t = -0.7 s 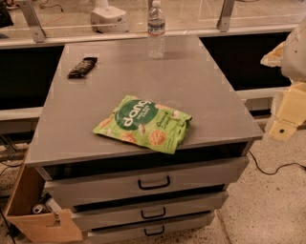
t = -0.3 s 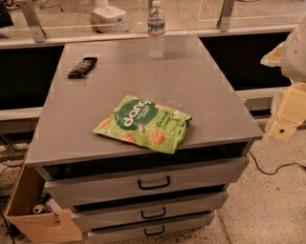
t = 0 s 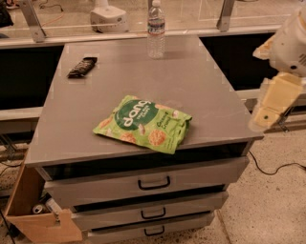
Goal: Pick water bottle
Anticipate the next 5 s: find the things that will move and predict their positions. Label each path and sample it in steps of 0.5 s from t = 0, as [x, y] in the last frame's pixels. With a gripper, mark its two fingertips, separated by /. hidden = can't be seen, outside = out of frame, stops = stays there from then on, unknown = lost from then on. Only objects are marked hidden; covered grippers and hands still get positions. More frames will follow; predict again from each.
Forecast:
robot gripper: [256, 129]/[254, 54] [225, 98]/[235, 37] [201, 73]/[218, 25] [196, 67]/[216, 23] [189, 62]/[212, 21] [177, 56]/[203, 19] [164, 47]/[193, 15] [156, 41]/[187, 12] [150, 40]/[182, 14] [145, 41]/[169, 22] [141, 40]/[153, 28]

